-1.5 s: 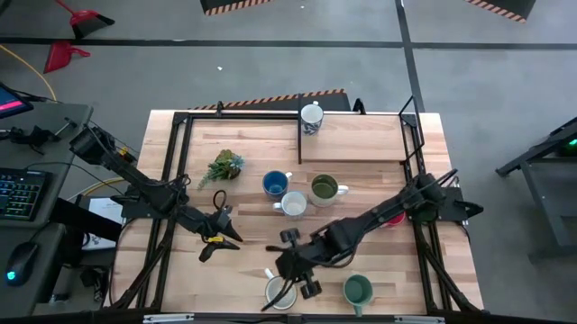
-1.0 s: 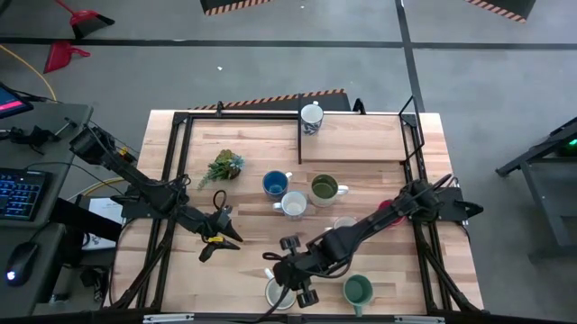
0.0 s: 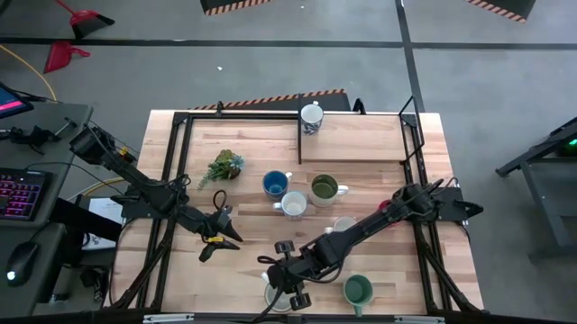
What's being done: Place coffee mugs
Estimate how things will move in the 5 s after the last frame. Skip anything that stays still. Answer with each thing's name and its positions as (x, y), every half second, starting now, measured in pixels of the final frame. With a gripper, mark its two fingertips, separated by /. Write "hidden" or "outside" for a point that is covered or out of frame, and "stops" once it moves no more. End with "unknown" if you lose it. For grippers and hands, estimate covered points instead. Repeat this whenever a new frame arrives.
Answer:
tan mug with white interior: (279, 293) (279, 294) (279, 294) (280, 294) (283, 294) (283, 273) (281, 247) (283, 199) (300, 135) (325, 96) (340, 93)
robot's right gripper: (280, 287)/(278, 279) (279, 287)/(277, 279) (278, 285)/(275, 278) (277, 285)/(275, 278) (277, 287)/(275, 280) (274, 281)/(274, 281) (273, 242)/(273, 242) (285, 185)/(285, 185) (300, 122)/(300, 122) (330, 83)/(330, 83) (349, 83)/(349, 83)

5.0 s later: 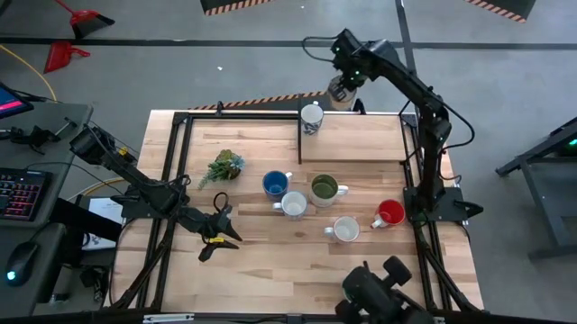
tan mug with white interior: (341, 94) (341, 104) (341, 114) (337, 116) (336, 118) (335, 119) (335, 119) (335, 119) hidden (335, 119) (335, 119)
robot's right gripper: (348, 85)/(348, 85) (350, 98)/(350, 98) (346, 106)/(346, 106) (342, 108)/(343, 107) (341, 110)/(342, 109) (339, 112)/(342, 109) (340, 107)/(343, 104) (327, 115)/(330, 111) (307, 153)/(309, 148) (281, 176)/(281, 170) (293, 196)/(293, 191)

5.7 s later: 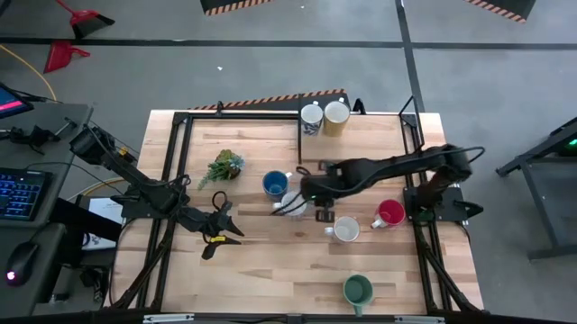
white mug with olive green interior: (325, 190) (325, 190) (325, 190) (325, 190) (325, 190) (325, 189) (325, 186) (322, 163) (326, 153) (328, 148) (328, 146)
robot's right gripper: (315, 197)/(315, 191) (322, 196)/(322, 190) (322, 188)/(322, 183) (325, 178)/(326, 173) (325, 182)/(326, 177) (325, 182)/(326, 180) (324, 177)/(324, 177) (324, 151)/(324, 151) (331, 140)/(331, 140) (335, 141)/(335, 141) (337, 138)/(337, 138)

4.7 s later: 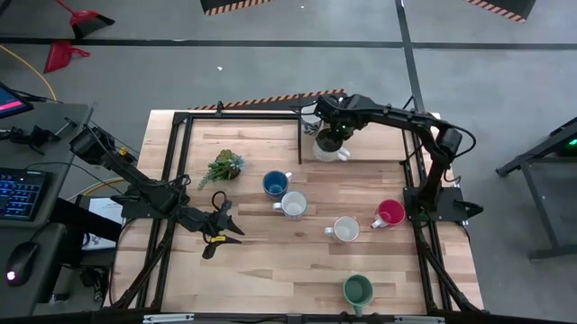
robot's right gripper: (337, 139)/(337, 139) (337, 138)/(337, 138) (335, 138)/(335, 138) (333, 137)/(333, 137) (329, 140)/(329, 140) (326, 138)/(327, 138) (323, 138)/(326, 136) (327, 132)/(331, 130) (335, 133)/(339, 130) (336, 149)/(339, 145) (334, 148)/(337, 145)

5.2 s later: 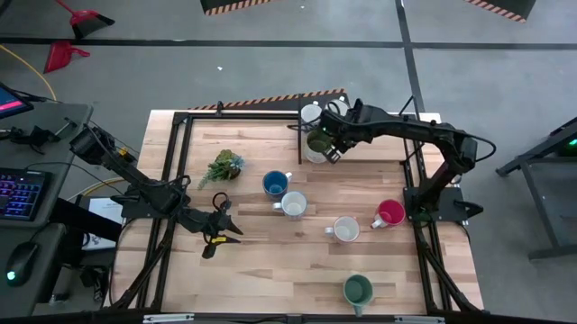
robot's right gripper: (339, 143)/(343, 140) (341, 140)/(344, 137) (338, 141)/(342, 138) (334, 144)/(337, 141) (333, 141)/(336, 138) (348, 151)/(351, 148) (325, 165)/(328, 162) (319, 157)/(322, 154) (318, 155)/(321, 151) (332, 162)/(335, 159) (322, 176)/(324, 172)

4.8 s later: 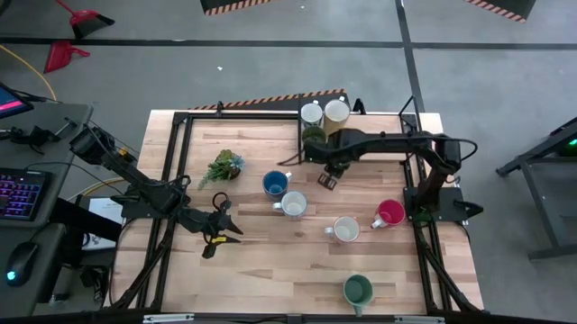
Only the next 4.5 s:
robot's right gripper: (335, 169)/(338, 165) (304, 181)/(305, 176) (287, 178)/(288, 173) (280, 172)/(281, 167) (278, 185)/(277, 180) (277, 172)/(277, 168) (275, 174)/(275, 169) (276, 174)/(276, 170) (278, 179)/(278, 175) (277, 178)/(277, 178)

